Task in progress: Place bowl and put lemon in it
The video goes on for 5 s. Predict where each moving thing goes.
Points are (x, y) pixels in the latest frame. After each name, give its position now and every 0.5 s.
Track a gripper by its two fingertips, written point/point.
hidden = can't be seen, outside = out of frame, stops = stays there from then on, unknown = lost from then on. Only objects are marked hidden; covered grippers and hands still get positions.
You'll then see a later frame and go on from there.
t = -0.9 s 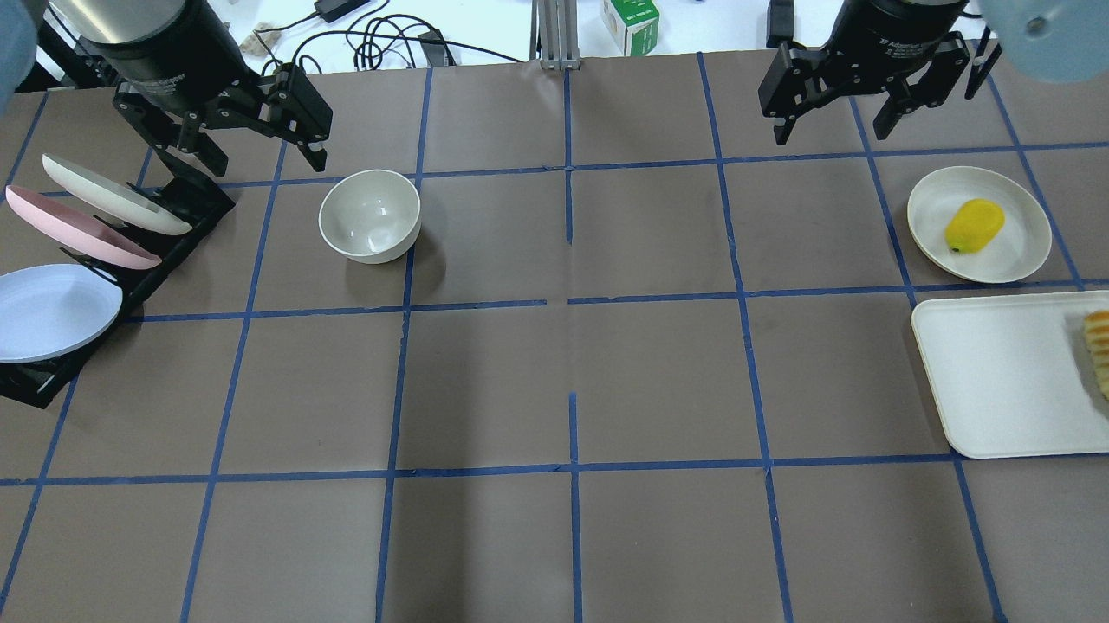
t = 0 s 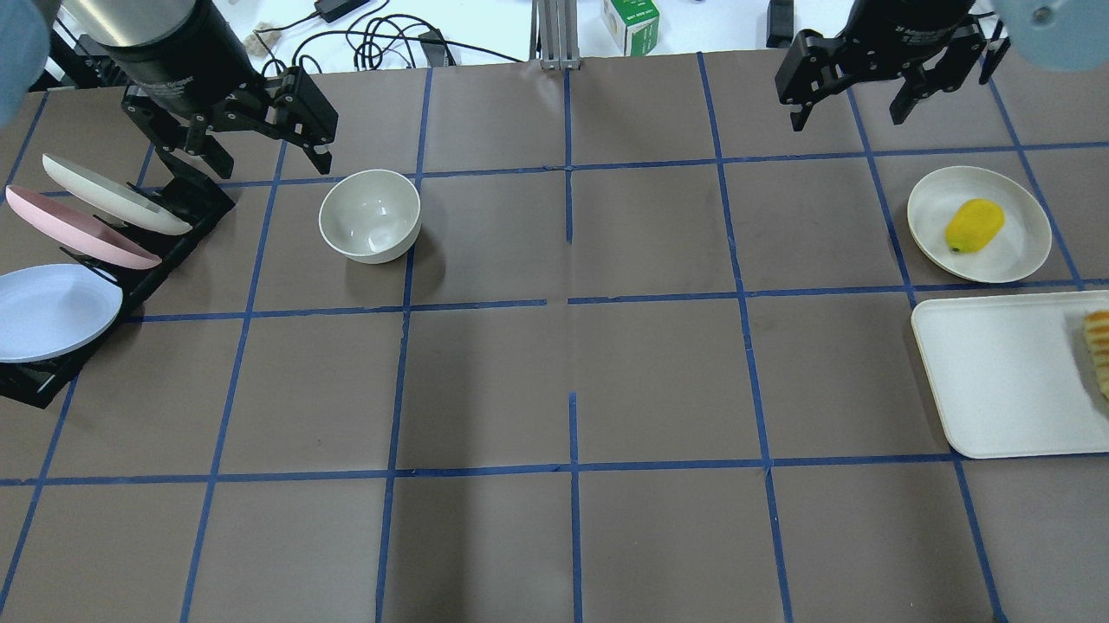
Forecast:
white bowl: (369, 216) (369, 216) (369, 216) (369, 216) (369, 216) (379, 211) (437, 197) (535, 232) (563, 255) stops
yellow lemon: (974, 225) (974, 225) (974, 225) (974, 225) (974, 225) (976, 224) (991, 219) (999, 192) (860, 159) (715, 173) (600, 212)
robot's left gripper: (236, 172)/(325, 167) (251, 173)/(335, 169) (286, 171)/(351, 171) (292, 205)/(347, 207) (310, 220)/(348, 221) (335, 217)/(335, 217) (394, 211)/(394, 211) (504, 253)/(504, 253) (515, 264)/(515, 264) (471, 240)/(506, 235) (353, 202)/(423, 201)
robot's right gripper: (805, 122)/(897, 116) (933, 114)/(1021, 101) (964, 147)/(1041, 137) (964, 188)/(1032, 188) (947, 209)/(1011, 212) (949, 228)/(1011, 232) (967, 223)/(1009, 226) (961, 183)/(1007, 184) (829, 163)/(873, 158) (676, 182)/(721, 179) (559, 222)/(601, 223)

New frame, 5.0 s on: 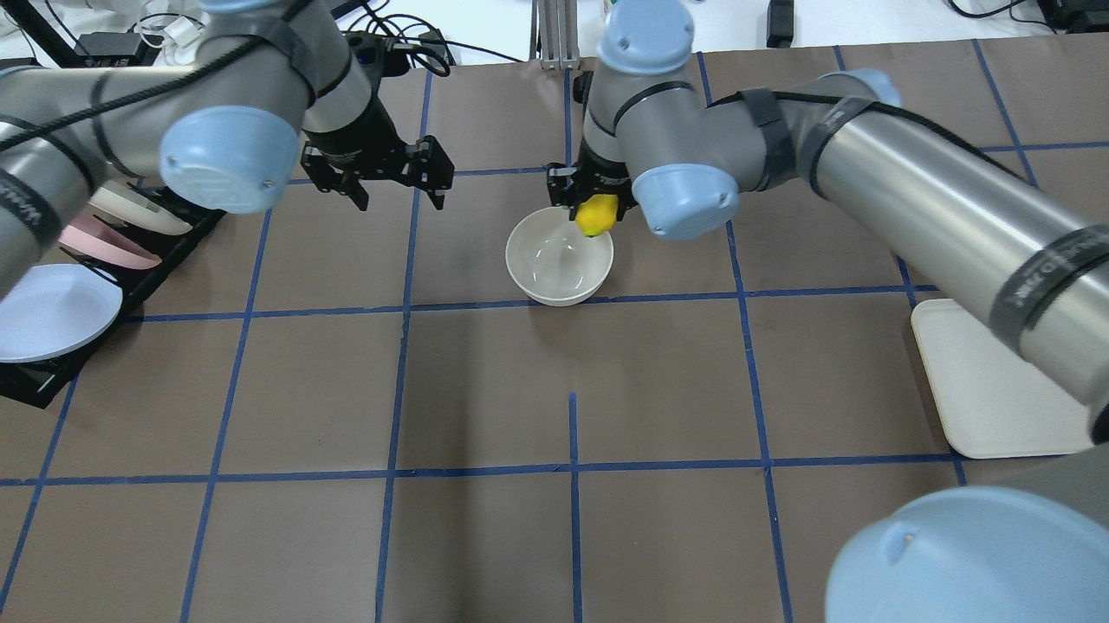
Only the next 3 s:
yellow lemon: (596, 213) (576, 235) (556, 257) stops
robot's left gripper: (350, 202)/(420, 201) (259, 196)/(341, 197) (239, 200)/(323, 195) (223, 189)/(310, 183) (224, 190)/(312, 183) (231, 194)/(319, 188) (234, 197)/(321, 191)
robot's right gripper: (557, 223)/(599, 224) (535, 255)/(576, 254) (534, 265)/(583, 262) (545, 236)/(612, 233) (693, 182)/(776, 188) (745, 197)/(838, 201) (746, 198)/(839, 201)

